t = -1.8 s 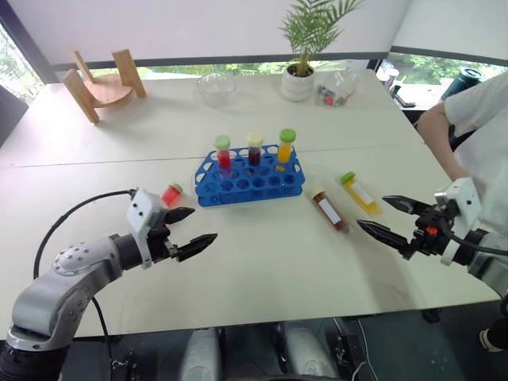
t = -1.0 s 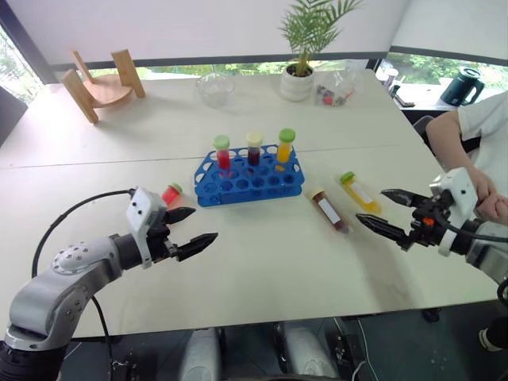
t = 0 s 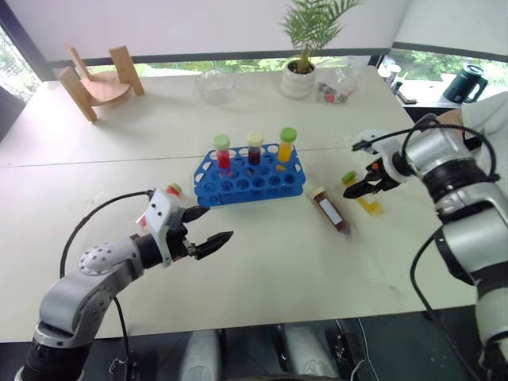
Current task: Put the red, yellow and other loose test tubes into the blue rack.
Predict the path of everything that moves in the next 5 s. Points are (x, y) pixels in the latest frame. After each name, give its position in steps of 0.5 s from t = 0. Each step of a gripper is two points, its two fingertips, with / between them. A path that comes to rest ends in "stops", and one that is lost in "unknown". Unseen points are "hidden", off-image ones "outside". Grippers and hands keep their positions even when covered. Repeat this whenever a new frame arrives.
yellow test tube with green cap: (363, 194) (346, 149) (313, 135) (293, 150) (289, 155) (288, 158) (286, 169) stops
brown test tube with cream cap: (330, 211) (328, 210) (327, 210) (327, 210) (327, 210) (327, 210) (327, 210) (330, 209) (332, 208) (321, 201) (293, 180)
left gripper: (233, 232)/(210, 208) (231, 228)/(206, 204) (228, 222)/(203, 197) (225, 221)/(201, 195) (224, 222)/(200, 197) (223, 222)/(199, 197) (224, 221)/(200, 195) (229, 223)/(205, 199) (234, 226)/(210, 202) (231, 226)/(207, 203) (221, 226)/(198, 201)
right gripper: (343, 195)/(366, 168) (330, 147)/(349, 130) (302, 126)/(322, 120) (283, 140)/(305, 136) (279, 146)/(301, 142) (279, 150)/(300, 146) (268, 166)/(296, 155) (288, 182)/(311, 170) (307, 198)/(325, 185) (304, 199)/(317, 188) (279, 175)/(295, 167)

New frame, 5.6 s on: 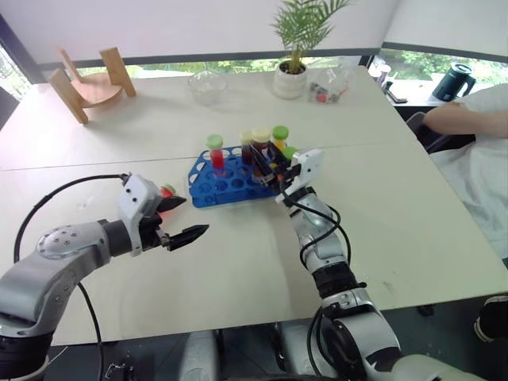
yellow test tube with green cap: (286, 169) (286, 169) (287, 169) (289, 168) (290, 167) (292, 167) (294, 167) stops
brown test tube with cream cap: (260, 156) (254, 158) (255, 163) (255, 169) (257, 171) (259, 171) (260, 171) stops
red test tube with green cap: (156, 207) (156, 207) (156, 207) (156, 207) (158, 205) (162, 201) (171, 164) (214, 163) (234, 164) (233, 171) (231, 175)
left gripper: (210, 225)/(187, 199) (210, 225)/(188, 199) (201, 210)/(176, 185) (184, 184)/(157, 161) (179, 184)/(157, 166) (180, 188)/(165, 176) (186, 156)/(176, 148) (226, 152)/(211, 145) (245, 154)/(229, 147) (237, 176)/(218, 159) (214, 195)/(193, 169)
right gripper: (249, 145)/(269, 141) (242, 147)/(264, 145) (249, 167)/(271, 157) (262, 201)/(285, 176) (278, 217)/(293, 178) (284, 214)/(298, 171) (287, 207)/(302, 164) (286, 202)/(304, 161) (284, 201)/(305, 162) (288, 207)/(308, 167) (300, 207)/(320, 170)

